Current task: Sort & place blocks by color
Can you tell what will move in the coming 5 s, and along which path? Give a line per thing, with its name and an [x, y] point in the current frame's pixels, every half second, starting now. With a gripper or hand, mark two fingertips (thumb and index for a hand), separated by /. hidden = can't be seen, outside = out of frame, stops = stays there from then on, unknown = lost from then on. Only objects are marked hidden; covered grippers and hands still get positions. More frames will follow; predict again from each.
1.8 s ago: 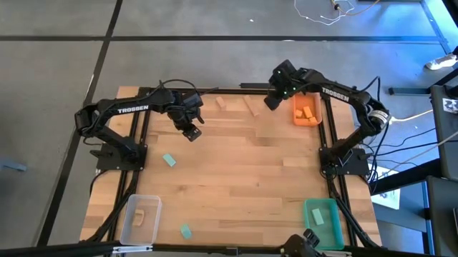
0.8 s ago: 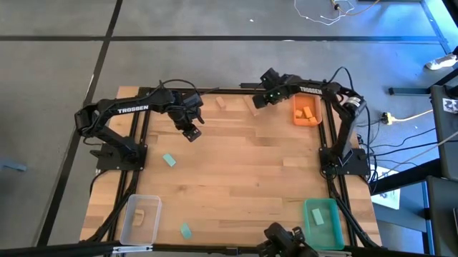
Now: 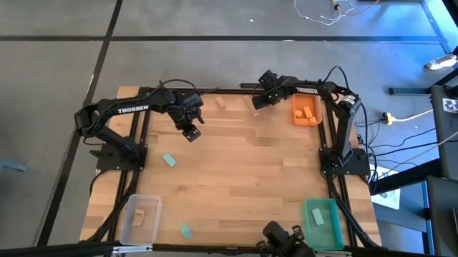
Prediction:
operator's hand: outside outside outside [291, 232]/[288, 226] [286, 228]/[283, 219] [282, 225]/[278, 216] [281, 226]/[277, 218] [282, 226]/[277, 217] [282, 225]/[277, 217] [283, 225]/[278, 217] [284, 228]/[280, 221]
robot's right gripper: [265, 104]/[268, 103] [265, 107]/[266, 107] [262, 105]/[264, 104] [261, 102]/[262, 97] [263, 103]/[261, 99] [263, 99]/[260, 94] [261, 103]/[259, 98] stops

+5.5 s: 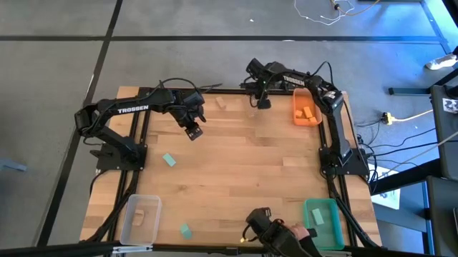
notched wooden block: [255, 101] [248, 99] [245, 125] [243, 129] [244, 130] [246, 128] [249, 126] stops
operator's hand: [286, 231]/[281, 224] [284, 251]/[279, 246] outside outside outside outside outside outside outside outside outside
robot's left gripper: [194, 128]/[197, 132] [203, 123]/[203, 128] [204, 131]/[203, 136] [188, 127]/[187, 132] [187, 130]/[186, 136] [188, 131]/[187, 136] stops
robot's right gripper: [257, 98]/[256, 97] [251, 102]/[250, 101] [247, 130]/[246, 129] [248, 133]/[247, 131] [246, 134]/[246, 132] [250, 127]/[250, 126] stops

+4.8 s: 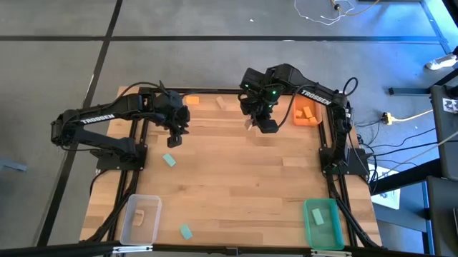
notched wooden block: [250, 124] [250, 124] [250, 124] [250, 124] [247, 125] [243, 124] [239, 122] stops
robot's left gripper: [188, 127]/[189, 132] [189, 128]/[188, 136] [190, 125]/[187, 137] [189, 121]/[187, 134] [193, 120]/[191, 133] [210, 112]/[208, 126] [220, 111]/[217, 125] [226, 118]/[221, 129] [235, 119]/[231, 128] [240, 116]/[235, 125] [239, 115]/[235, 124]
robot's right gripper: [253, 126]/[252, 124] [253, 126]/[252, 124] [253, 126]/[252, 124] [253, 126]/[252, 124] [251, 128]/[250, 127] [244, 126]/[243, 124] [240, 124]/[239, 122] [237, 123]/[236, 121] stops

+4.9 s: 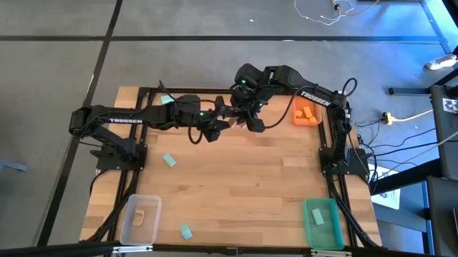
notched wooden block: [235, 121] [235, 121] [234, 120] [228, 118] [206, 132] [178, 169] [151, 199] hidden hidden hidden [150, 211]
robot's left gripper: [239, 115]/[235, 124] [238, 118]/[235, 123] [236, 115]/[234, 120] [226, 113]/[224, 119] [202, 128]/[202, 134] [171, 166]/[173, 171] [139, 196]/[143, 201] [138, 212]/[142, 217] [141, 210]/[146, 216] [143, 208]/[149, 214] [154, 179]/[161, 183]
robot's right gripper: [236, 124]/[235, 122] [236, 124]/[235, 122] [237, 124]/[235, 120] [255, 112]/[254, 108] [273, 102]/[273, 97] [277, 115]/[275, 110] [275, 128]/[273, 123] [270, 129]/[267, 125] stops

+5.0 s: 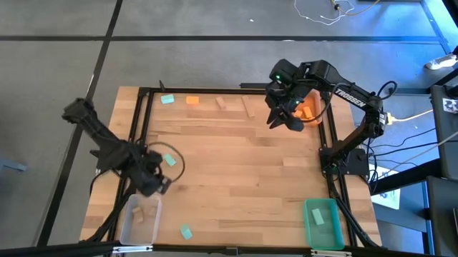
robot's left gripper: [154, 179]/[161, 183] [166, 152]/[174, 153] [165, 153]/[173, 151] [165, 157]/[173, 154] [161, 158]/[169, 154] [163, 162]/[170, 158] [169, 164]/[176, 161] [164, 162]/[175, 157] [175, 165]/[186, 158] [165, 160]/[175, 152] [162, 163]/[171, 156]
robot's right gripper: [270, 129]/[268, 125] [272, 111]/[274, 107] [265, 112]/[267, 108] [258, 119]/[259, 114] [255, 124]/[256, 115] [253, 123]/[255, 115] [249, 121]/[250, 112] [245, 119]/[247, 111] [245, 119]/[247, 111] [241, 117]/[243, 108] [241, 119]/[242, 110]

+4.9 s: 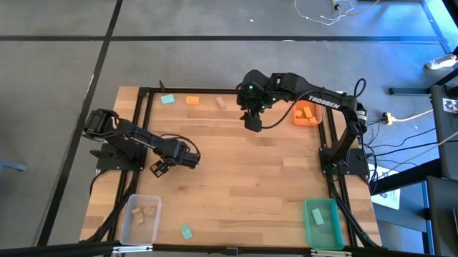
teal block: hidden hidden [169, 160] [169, 160] [169, 160] [172, 163] [178, 159] [184, 150] [190, 145] [195, 147] [200, 148]
robot's left gripper: [162, 164]/[171, 156] [160, 160]/[171, 155] [160, 157]/[171, 152] [161, 159]/[171, 154] [165, 157]/[170, 156] [170, 157]/[175, 158] [183, 153]/[187, 157] [188, 142]/[191, 146] [196, 142]/[197, 146] [203, 143]/[202, 147] [207, 146]/[206, 150]
robot's right gripper: [241, 119]/[242, 110] [239, 118]/[240, 109] [237, 117]/[239, 108] [238, 117]/[239, 108] [238, 117]/[239, 108] [235, 116]/[237, 107] [239, 125]/[238, 116] [233, 142]/[227, 134] [216, 144]/[211, 136] [206, 148]/[201, 140] [204, 150]/[199, 143]

